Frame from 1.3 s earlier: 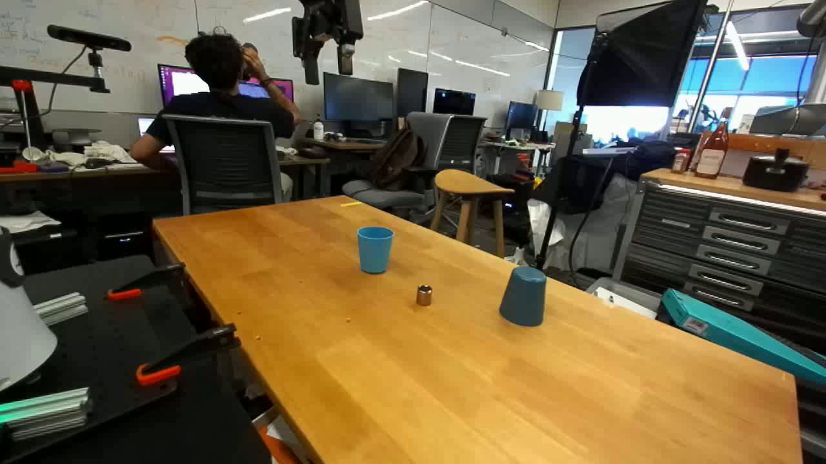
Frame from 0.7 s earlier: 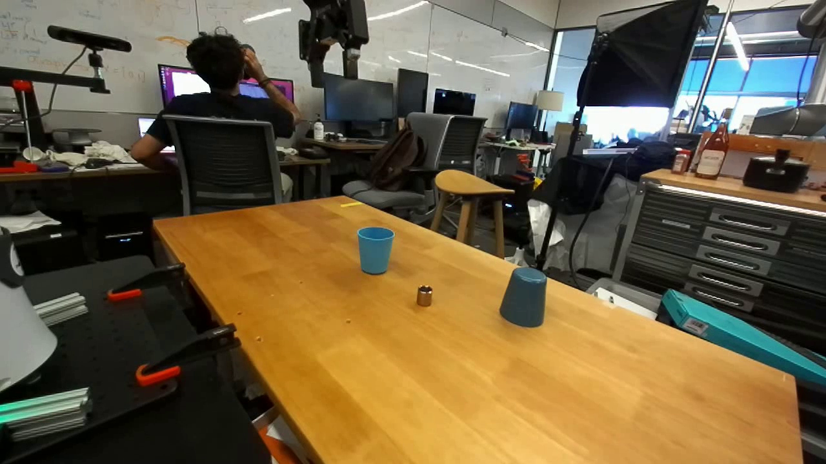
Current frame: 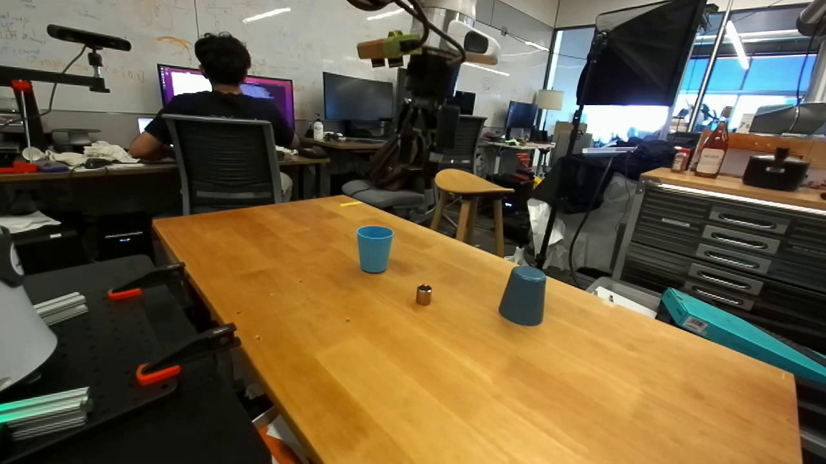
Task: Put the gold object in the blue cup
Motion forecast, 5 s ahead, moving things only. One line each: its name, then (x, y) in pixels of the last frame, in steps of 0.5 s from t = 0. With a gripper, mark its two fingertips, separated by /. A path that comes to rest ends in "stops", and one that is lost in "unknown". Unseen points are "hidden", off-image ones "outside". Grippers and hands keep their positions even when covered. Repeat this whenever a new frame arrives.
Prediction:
small gold metal cylinder: (425, 295) (425, 295) (425, 295) (425, 295) (425, 293) (411, 260) (395, 222) (386, 202) (382, 213) hidden hidden
gripper: (428, 178)/(404, 166) (428, 235)/(413, 220) (422, 283)/(413, 264) (426, 300)/(419, 280) (426, 303)/(423, 292) (423, 293)/(420, 286) (398, 233)/(395, 228) (385, 209)/(382, 203) (384, 220)/(382, 214) (382, 242)/(380, 235) (379, 249)/(376, 239)

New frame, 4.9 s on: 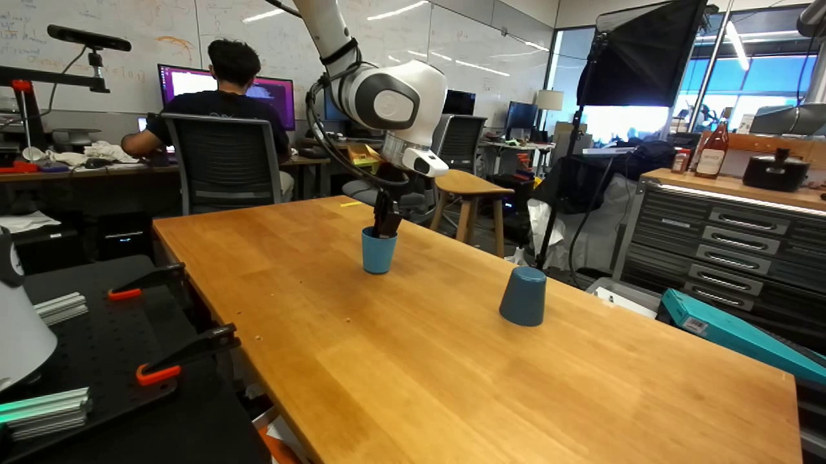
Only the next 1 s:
gripper: (379, 249)/(376, 239) (380, 246)/(378, 241) (388, 213)/(387, 210)

